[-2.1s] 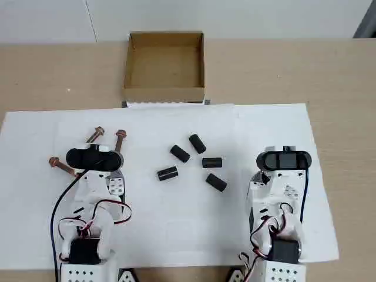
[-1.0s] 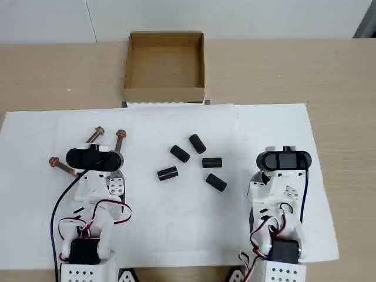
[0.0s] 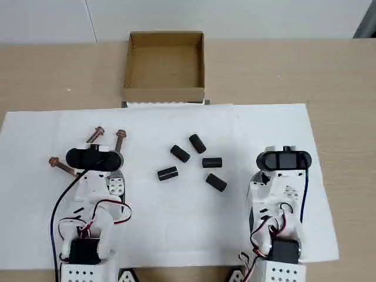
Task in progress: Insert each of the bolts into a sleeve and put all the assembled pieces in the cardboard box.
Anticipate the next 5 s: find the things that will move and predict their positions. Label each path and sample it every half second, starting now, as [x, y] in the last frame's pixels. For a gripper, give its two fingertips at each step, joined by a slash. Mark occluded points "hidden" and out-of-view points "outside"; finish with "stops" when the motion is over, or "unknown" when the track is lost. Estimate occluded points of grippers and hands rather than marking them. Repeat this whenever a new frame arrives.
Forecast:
black cylindrical sleeve: [216, 182] [216, 182] [216, 182] [216, 182] [216, 182] [216, 182] [216, 182] [217, 182] [217, 181] [216, 178] [230, 172]
left gripper: [109, 153]/[114, 153] [109, 152]/[114, 152] [107, 151]/[112, 151] [101, 150]/[106, 150] [88, 149]/[93, 149] [75, 153]/[80, 152] [79, 156]/[83, 156] [80, 157]/[84, 156] [80, 157]/[85, 156] [78, 149]/[84, 149] [91, 138]/[100, 139]
right gripper: [264, 169]/[269, 168] [264, 168]/[268, 168] [263, 167]/[268, 166] [264, 163]/[269, 162] [257, 162]/[260, 159] [235, 171]/[240, 163] [216, 184]/[224, 170] [213, 186]/[221, 173] [214, 186]/[220, 175] [213, 182]/[219, 172] [226, 177]/[232, 167]

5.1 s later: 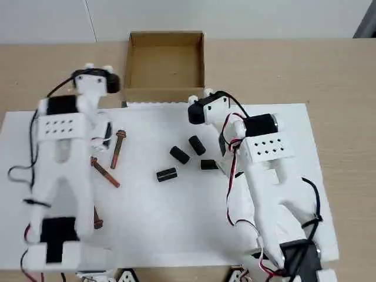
black cylindrical sleeve: [233, 171] [233, 171] hidden hidden hidden [268, 161] [271, 161] hidden hidden [194, 177] hidden
rusty flanged bolt: [118, 149] [118, 149] [117, 148] [116, 147] [111, 145] [99, 142] [105, 137] [105, 139] [130, 143] [154, 147] [165, 157]
left gripper: [94, 135]/[104, 137] [106, 136]/[119, 140] [109, 139]/[120, 142] [112, 142]/[122, 144] [108, 140]/[117, 142] [96, 131]/[105, 133] [100, 125]/[110, 126] [97, 127]/[108, 126] [120, 133]/[131, 132] [143, 140]/[154, 137] [154, 150]/[166, 148]
right gripper: [230, 176]/[236, 166] [230, 176]/[236, 166] [229, 176]/[236, 167] [229, 177]/[236, 169] [238, 173]/[247, 167] [263, 163]/[274, 161] [254, 161]/[267, 160] [230, 157]/[242, 155] [209, 169]/[221, 164] [189, 180]/[200, 173] [187, 182]/[199, 175]

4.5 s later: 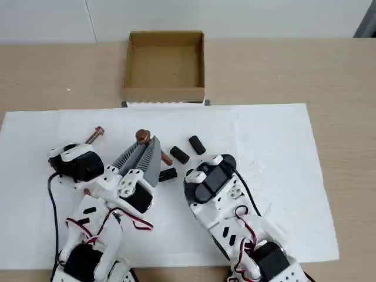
black cylindrical sleeve: [194, 177] hidden hidden hidden hidden hidden hidden [227, 145] [202, 82] hidden hidden
rusty flanged bolt: [154, 147] [165, 157] [176, 167] [185, 176] [188, 179] [191, 180] [208, 166] [224, 140] [201, 79] hidden hidden
left gripper: [143, 140]/[154, 137] [154, 150]/[166, 148] [165, 160]/[177, 160] [175, 170]/[187, 170] [176, 171]/[189, 176] [163, 161]/[181, 172] [135, 149]/[140, 149] [112, 150]/[117, 150] [122, 154]/[127, 155] stops
right gripper: [189, 180]/[200, 173] [187, 182]/[199, 175] [186, 184]/[197, 177] [184, 186]/[196, 178] [184, 185]/[196, 177] [187, 183]/[199, 175] [200, 167]/[213, 162] [215, 138]/[228, 135] [194, 80]/[207, 78] [189, 79]/[202, 76] [183, 78]/[196, 75]

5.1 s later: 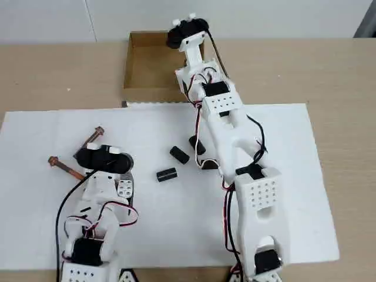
black cylindrical sleeve: [210, 164] [210, 164] [210, 164] [210, 164] hidden hidden hidden hidden hidden [259, 176] hidden
left gripper: [123, 155]/[128, 155] [123, 155]/[128, 155] [123, 155]/[128, 155] [123, 155]/[128, 155] [123, 155]/[128, 155] [123, 155]/[128, 155] [123, 155]/[128, 155] [123, 155]/[128, 155] [117, 151]/[122, 152] [103, 143]/[108, 143] [97, 137]/[103, 137]
right gripper: [182, 78]/[195, 75] [184, 80]/[198, 77] [193, 98]/[205, 92] [199, 133]/[206, 123] [201, 155]/[206, 142] [205, 166]/[209, 151] [207, 171]/[210, 157] [207, 167]/[210, 157] [218, 169]/[222, 158] [248, 177]/[252, 167] [255, 185]/[260, 175]

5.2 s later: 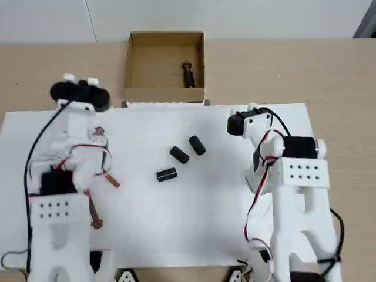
black cylindrical sleeve: hidden hidden hidden hidden hidden hidden hidden hidden hidden [260, 177] [251, 178]
rusty flanged bolt: [89, 142] [89, 142] [89, 142] [89, 142] [89, 142] [89, 142] [88, 141] hidden hidden [110, 146] [125, 152]
left gripper: [96, 135]/[102, 135] [88, 133]/[96, 136] [79, 131]/[90, 137] [76, 130]/[89, 139] [82, 133]/[94, 141] [85, 135]/[95, 142] [84, 129]/[92, 135] [83, 123]/[92, 127] [93, 128]/[103, 131] [102, 134]/[113, 134] [119, 141]/[130, 140]
right gripper: [255, 189]/[261, 179] [255, 189]/[262, 180] [256, 190]/[263, 180] [256, 190]/[263, 181] [256, 190]/[263, 181] [256, 190]/[263, 181] [256, 190]/[263, 181] [255, 186]/[264, 179] [253, 179]/[264, 174] [252, 172]/[264, 170] [228, 174]/[241, 170]

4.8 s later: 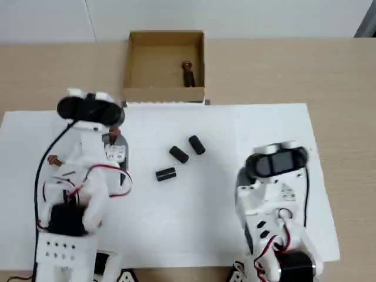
black cylindrical sleeve: [251, 178] hidden hidden [187, 179] [185, 182] [183, 183] hidden hidden hidden hidden [212, 146]
rusty flanged bolt: [114, 147] [141, 160] [152, 156] [165, 160] [168, 162] [172, 171] [180, 183] [183, 186] hidden hidden hidden
left gripper: [109, 137]/[120, 136] [134, 148]/[145, 146] [140, 145]/[152, 141] [152, 148]/[164, 144] [156, 150]/[169, 147] [162, 160]/[174, 158] [169, 176]/[182, 178] [162, 175]/[176, 180] [141, 166]/[151, 169] [120, 156]/[126, 157] [113, 155]/[118, 156]
right gripper: [243, 170]/[256, 167] [206, 179]/[218, 174] [188, 188]/[200, 182] [183, 186]/[194, 178] [180, 187]/[192, 179] [178, 189]/[189, 181] [177, 190]/[189, 182] [183, 186]/[195, 179] [195, 178]/[207, 172] [208, 171]/[220, 166] [207, 153]/[220, 149]

